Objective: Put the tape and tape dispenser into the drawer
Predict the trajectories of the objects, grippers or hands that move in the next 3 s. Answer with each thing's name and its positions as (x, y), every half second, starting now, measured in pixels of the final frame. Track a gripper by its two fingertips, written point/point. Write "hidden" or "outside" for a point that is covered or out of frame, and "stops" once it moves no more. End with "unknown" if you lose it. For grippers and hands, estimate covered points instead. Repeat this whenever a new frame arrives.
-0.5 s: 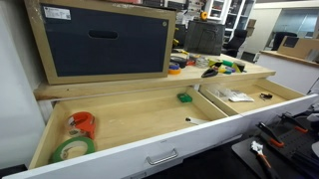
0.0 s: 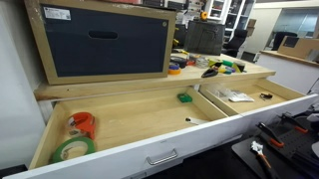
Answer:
gripper: outside outside (235, 15)/(221, 14) (242, 25)/(230, 25) (243, 28)/(232, 27) (245, 29)/(234, 27) unknown

